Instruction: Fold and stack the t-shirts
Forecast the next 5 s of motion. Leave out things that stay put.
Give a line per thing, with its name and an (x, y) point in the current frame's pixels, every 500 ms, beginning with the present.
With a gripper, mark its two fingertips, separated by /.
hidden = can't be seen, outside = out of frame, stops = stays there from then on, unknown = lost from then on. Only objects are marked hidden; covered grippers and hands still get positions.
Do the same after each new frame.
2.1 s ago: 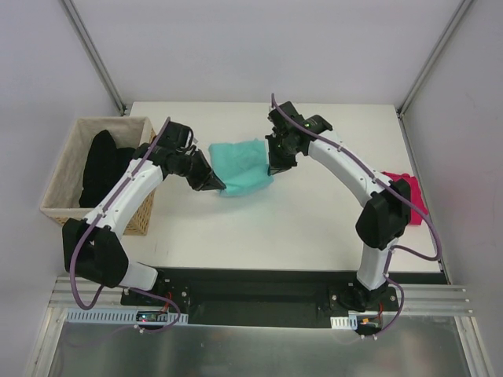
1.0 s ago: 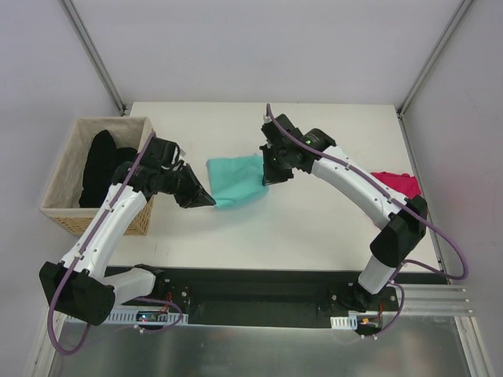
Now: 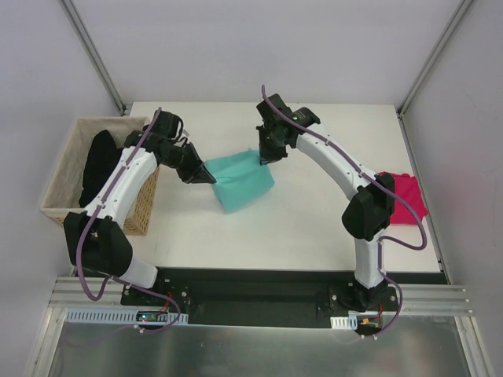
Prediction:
robot's left gripper: (214, 180)/(215, 180) (215, 179)/(215, 179) (217, 189)/(218, 188) (218, 189)/(218, 188) (218, 177)/(219, 177) (217, 170)/(217, 169) (214, 171)/(215, 171) (212, 174)/(215, 171) (211, 178)/(215, 174) (210, 185)/(214, 181) (211, 171)/(215, 167)
robot's right gripper: (263, 163)/(263, 163) (265, 166)/(265, 166) (268, 173)/(268, 173) (268, 170)/(268, 170) (266, 160)/(266, 160) (262, 156)/(262, 156) (257, 162)/(257, 162) (254, 160)/(262, 159) (260, 158)/(267, 157) (265, 166)/(271, 165) (269, 173)/(270, 173)

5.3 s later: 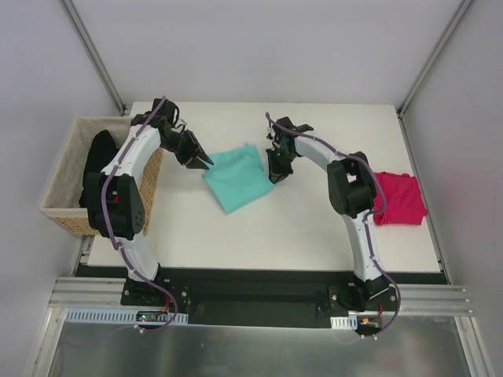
robot's left gripper: (209, 167)/(213, 163) (205, 173)/(209, 169) (206, 163)/(209, 160) (198, 162)/(201, 159) (196, 167)/(200, 163) (198, 168)/(201, 164) (200, 164)/(204, 160) (210, 165)/(214, 162) (212, 163)/(212, 162) stops
robot's right gripper: (269, 185)/(270, 185) (261, 202)/(261, 202) (274, 194)/(277, 194) (273, 173)/(277, 173) (265, 165)/(269, 165) (262, 167)/(266, 167) (261, 164)/(265, 164) (259, 167)/(263, 167) (256, 170)/(261, 170) (257, 174)/(257, 174) (263, 175)/(263, 175)

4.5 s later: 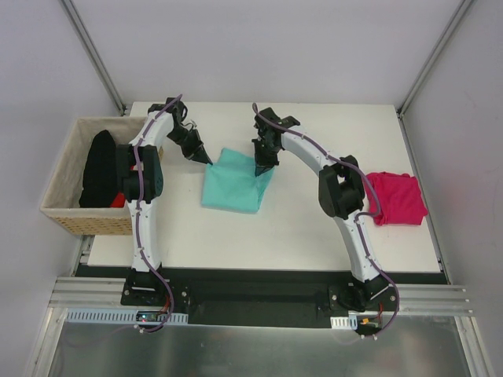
teal t-shirt: (237, 181) (241, 182) (245, 179) (248, 177) (254, 177) (260, 173) (263, 171) (263, 171) (263, 171) (263, 171) (258, 177)
robot's left gripper: (212, 164)/(213, 163) (216, 164)/(216, 164) (220, 162)/(220, 161) (225, 156)/(226, 155) (231, 161)/(231, 161) (230, 161)/(232, 160) (227, 158)/(232, 154) (232, 153)/(237, 148) (231, 154)/(235, 149) (226, 148)/(230, 144) (223, 148)/(227, 145)
robot's right gripper: (257, 175)/(257, 175) (263, 174)/(263, 174) (265, 167)/(265, 167) (267, 161)/(267, 161) (272, 160)/(272, 160) (277, 151)/(277, 151) (279, 151)/(279, 151) (280, 157)/(285, 157) (285, 143)/(285, 143) (287, 151)/(287, 151) (285, 160)/(285, 160)

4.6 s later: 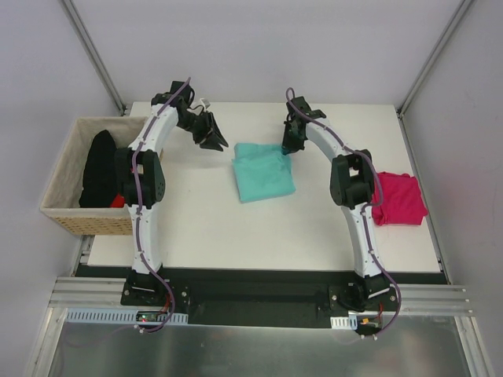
teal t-shirt: (263, 171) (256, 179) (249, 187) stops
robot's left gripper: (224, 148)/(228, 145) (223, 148)/(227, 145) (220, 153)/(224, 150) (219, 152)/(223, 149) (219, 155)/(223, 152) (221, 157)/(225, 154) (218, 169)/(222, 166) (229, 170)/(233, 166) (232, 169)/(233, 169) (236, 169)/(237, 169) (241, 162)/(242, 162)
robot's right gripper: (285, 153)/(285, 153) (285, 166)/(285, 166) (278, 181)/(278, 181) (278, 162)/(283, 162) (272, 157)/(278, 157) (265, 164)/(271, 164) (265, 163)/(271, 164) (264, 165)/(270, 166) (266, 167)/(268, 167) stops

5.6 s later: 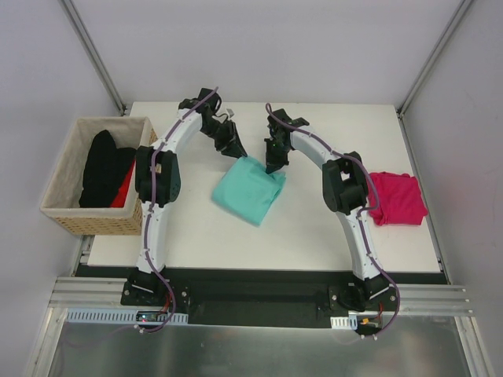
teal t-shirt: (249, 190) (251, 188) (254, 185) (255, 184) (255, 184) (259, 189) (261, 189) stops
robot's left gripper: (245, 157)/(248, 155) (238, 160)/(246, 153) (228, 146)/(237, 139) (221, 150)/(231, 144) (216, 153)/(226, 147) (214, 158)/(224, 152) (238, 171)/(248, 166) (246, 167)/(255, 162) (250, 170)/(259, 165) stops
robot's right gripper: (267, 173)/(267, 173) (270, 170)/(270, 170) (278, 154)/(282, 154) (260, 172)/(260, 172) (258, 184)/(258, 184) (264, 196)/(264, 196) (266, 194)/(266, 194) (265, 187)/(266, 187) (271, 184)/(272, 184) (274, 181)/(275, 181) (275, 192)/(275, 192)

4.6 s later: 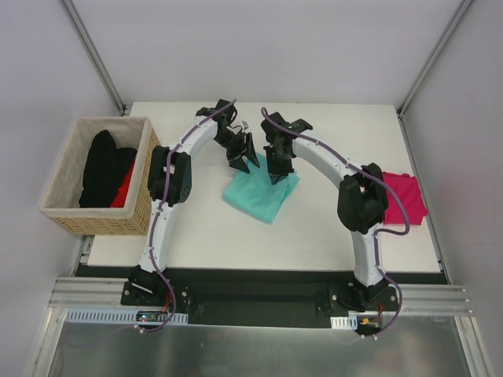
teal t-shirt: (261, 188) (265, 186) (266, 185) (266, 185) (268, 185) (266, 189) (253, 202) (246, 213) (245, 217) stops
robot's left gripper: (251, 171)/(260, 166) (247, 169)/(256, 163) (240, 166)/(249, 160) (237, 168)/(246, 162) (231, 161)/(241, 155) (228, 163)/(237, 158) (226, 164)/(236, 158) (218, 170)/(229, 164) (211, 187)/(222, 182) (207, 208)/(208, 208) (205, 206)/(206, 206)
robot's right gripper: (273, 183)/(274, 183) (279, 192)/(279, 192) (281, 190)/(281, 190) (282, 176)/(284, 176) (290, 168)/(292, 168) (288, 168)/(290, 168) (273, 180)/(275, 180) (264, 199)/(266, 199) (271, 181)/(274, 181) (270, 180)/(270, 180) (258, 212)/(258, 212)

